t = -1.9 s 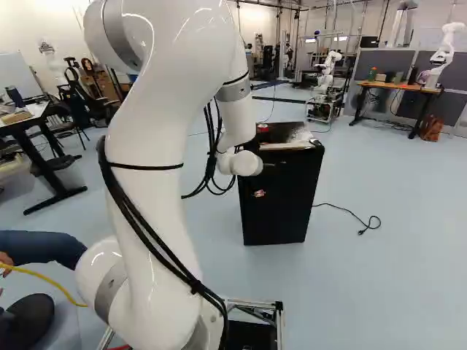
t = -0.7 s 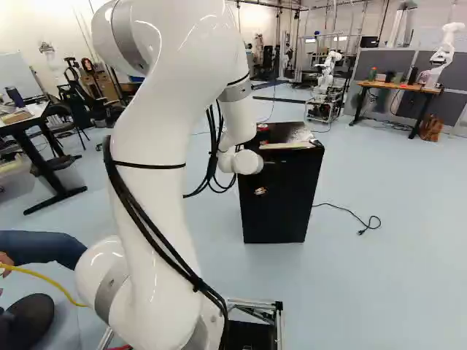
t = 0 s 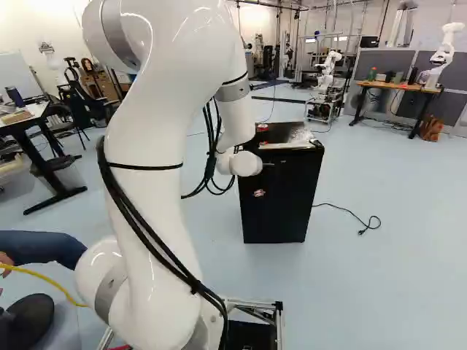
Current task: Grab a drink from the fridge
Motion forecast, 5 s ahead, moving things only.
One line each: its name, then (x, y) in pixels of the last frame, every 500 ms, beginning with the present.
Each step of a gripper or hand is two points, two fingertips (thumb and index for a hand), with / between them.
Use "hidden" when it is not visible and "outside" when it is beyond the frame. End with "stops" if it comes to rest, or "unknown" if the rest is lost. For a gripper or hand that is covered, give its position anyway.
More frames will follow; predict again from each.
black robot gripper: (246, 154)/(267, 155) (245, 153)/(270, 155) (246, 150)/(272, 154) (246, 146)/(275, 150) (248, 142)/(276, 146) (250, 137)/(278, 141) stops

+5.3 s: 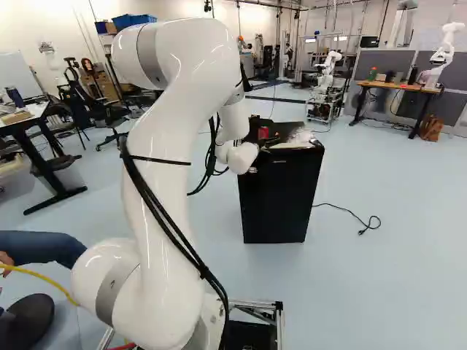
red soda can: (263, 134) (264, 132) (264, 129) (265, 126) (265, 121) (263, 120) (256, 123) (248, 126) (238, 133) (226, 147) (219, 160)
black robot gripper: (254, 133)/(279, 136) (255, 131)/(276, 134) (257, 129)/(274, 131) (258, 126)/(272, 128) (259, 121)/(272, 123) (257, 120)/(271, 122) (249, 123)/(264, 124) (242, 126)/(257, 127) (231, 133)/(248, 134) (219, 146)/(237, 147) (211, 158)/(230, 160)
human hand: (12, 264)/(4, 276) (12, 264)/(4, 276) (12, 264)/(4, 276) (12, 264)/(4, 277) (11, 267)/(3, 279) (6, 276)/(1, 287) outside outside outside outside outside

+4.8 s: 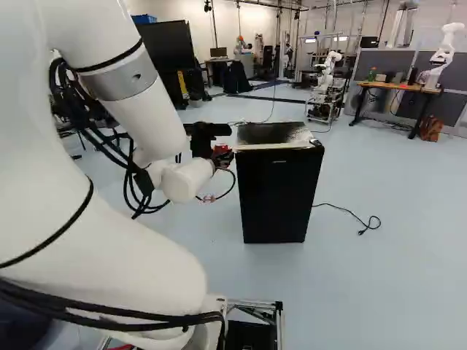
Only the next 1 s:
red soda can: (221, 156) (216, 166) (214, 171)
black robot gripper: (213, 154)/(232, 156) (207, 164)/(227, 166) (205, 169)/(225, 171)

